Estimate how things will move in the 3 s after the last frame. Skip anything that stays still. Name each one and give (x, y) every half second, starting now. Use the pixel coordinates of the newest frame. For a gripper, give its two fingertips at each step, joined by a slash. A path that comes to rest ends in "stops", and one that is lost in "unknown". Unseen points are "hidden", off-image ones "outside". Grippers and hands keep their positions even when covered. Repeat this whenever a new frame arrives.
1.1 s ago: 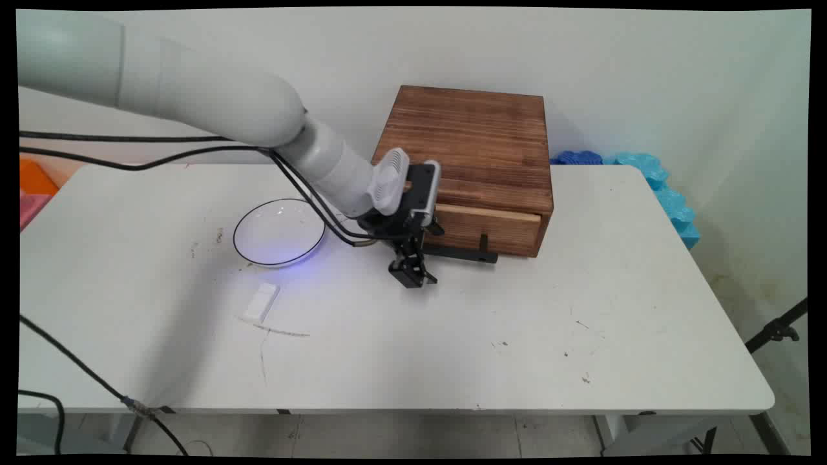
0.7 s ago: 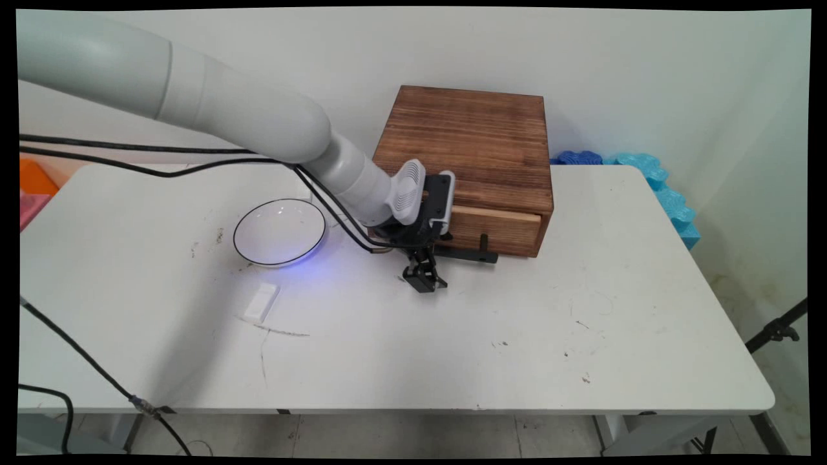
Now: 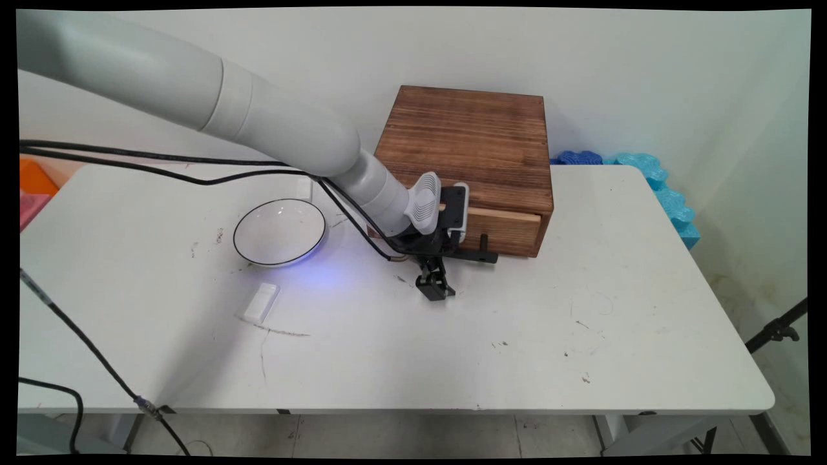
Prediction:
wooden drawer with black handle: (459, 176) (457, 184) (456, 200) (453, 220) (452, 239) (449, 256) (447, 276)
silver fork: hidden hidden (459, 221) (457, 241) (456, 260) (453, 279) (451, 300)
metal table knife: hidden hidden hidden hidden (458, 215) (456, 231) (454, 247)
black robot gripper: (437, 257)/(438, 247) (434, 268)/(435, 257) (429, 289)/(430, 279) (421, 315)/(423, 305) (414, 339)/(417, 329) (408, 364)/(410, 352) (401, 392)/(404, 379)

